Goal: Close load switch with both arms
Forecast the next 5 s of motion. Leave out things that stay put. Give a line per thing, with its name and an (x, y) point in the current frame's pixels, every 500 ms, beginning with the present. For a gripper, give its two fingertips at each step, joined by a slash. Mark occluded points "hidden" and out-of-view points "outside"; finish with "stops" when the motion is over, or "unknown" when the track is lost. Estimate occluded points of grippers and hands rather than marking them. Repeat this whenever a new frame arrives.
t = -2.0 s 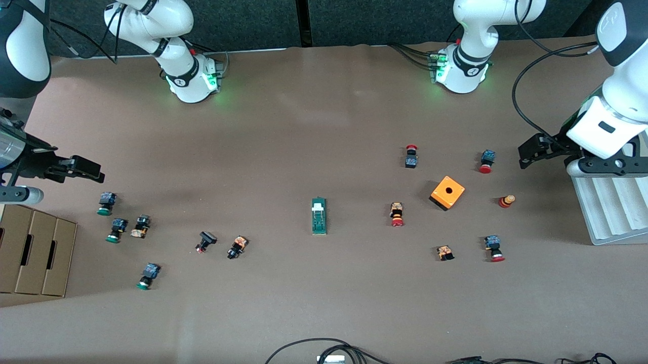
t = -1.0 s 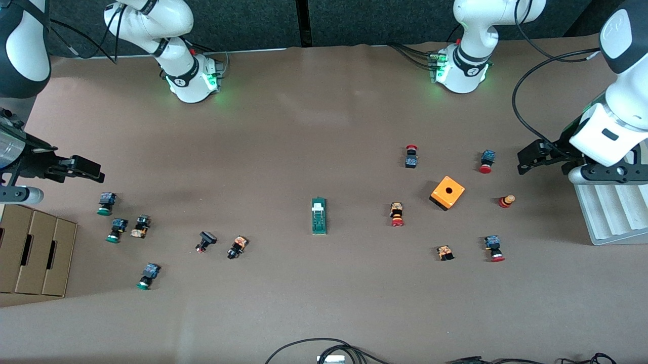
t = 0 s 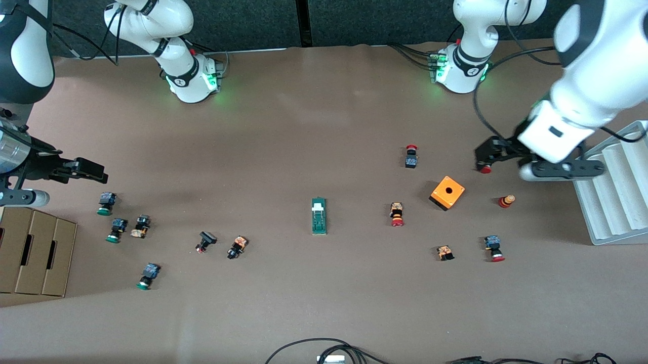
robot's left gripper: (480, 168)/(519, 167) (419, 169)/(457, 167) (365, 184)/(400, 184) (326, 186)/(358, 181) (309, 194)/(338, 189) (304, 202)/(331, 198) (303, 200)/(328, 198) (307, 202)/(331, 199) (308, 205)/(331, 203) stops
robot's right gripper: (69, 180)/(105, 180) (85, 186)/(120, 186) (94, 189)/(129, 186) (112, 197)/(144, 191) (118, 198)/(149, 190) (116, 198)/(146, 190) (117, 188)/(146, 181) (125, 192)/(154, 182) (156, 201)/(184, 185) (172, 209)/(198, 189) (196, 213)/(220, 190)

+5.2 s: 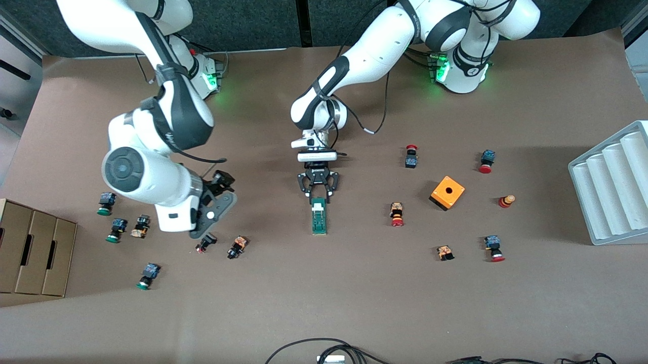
robot's right gripper: (209, 215)/(231, 191) (245, 218)/(263, 193) (261, 224)/(274, 198) (286, 228)/(296, 202) (288, 231)/(296, 205) (305, 223)/(310, 198) (309, 223)/(313, 198) (311, 222)/(315, 198) stops

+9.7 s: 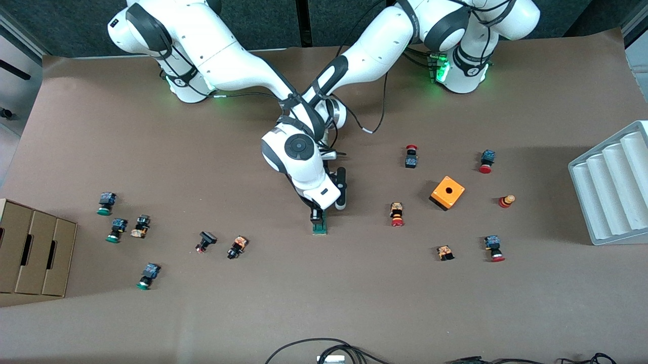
robot's right gripper: (320, 221)/(321, 205) (320, 222)/(321, 206) (319, 223)/(320, 208) (319, 222)/(320, 209) (319, 222)/(319, 210) (319, 222)/(320, 212) (319, 225)/(319, 214) stops

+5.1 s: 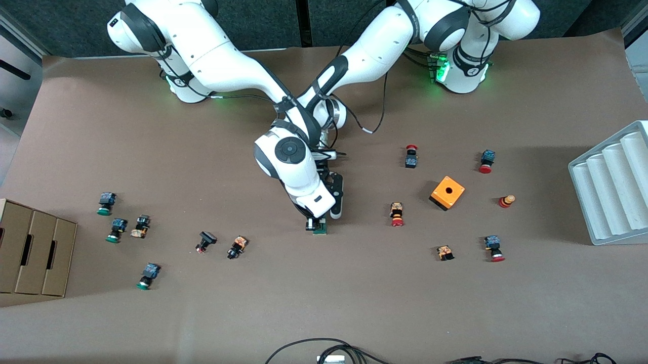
robot's right gripper: (318, 228)/(318, 219) (319, 229)/(319, 221) (318, 231)/(319, 223) (318, 233)/(319, 225) (318, 234)/(319, 226) (319, 236)/(320, 228) (319, 237)/(320, 229) (319, 237)/(320, 229) (322, 244)/(325, 223) (322, 242)/(329, 216) (311, 229)/(328, 202)

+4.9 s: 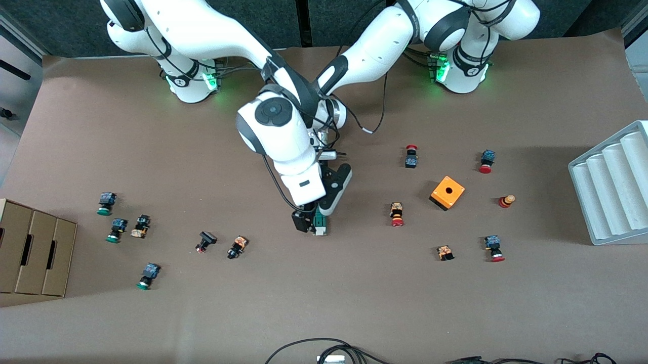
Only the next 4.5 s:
robot's left gripper: (312, 206)/(325, 206) (312, 206)/(325, 206) (312, 206)/(325, 206) (312, 206)/(325, 206) (311, 206)/(326, 205) (304, 203)/(329, 202) (307, 202)/(332, 198) (306, 190)/(331, 186) (317, 183)/(341, 185) (342, 183)/(371, 191)
robot's right gripper: (313, 230)/(328, 203) (302, 219)/(329, 198) (274, 204)/(307, 191) (222, 207)/(257, 199) (182, 215)/(217, 212) (127, 224)/(162, 225) (95, 228)/(129, 229) (66, 228)/(101, 229) (18, 191)/(54, 196) (47, 191)/(82, 193)

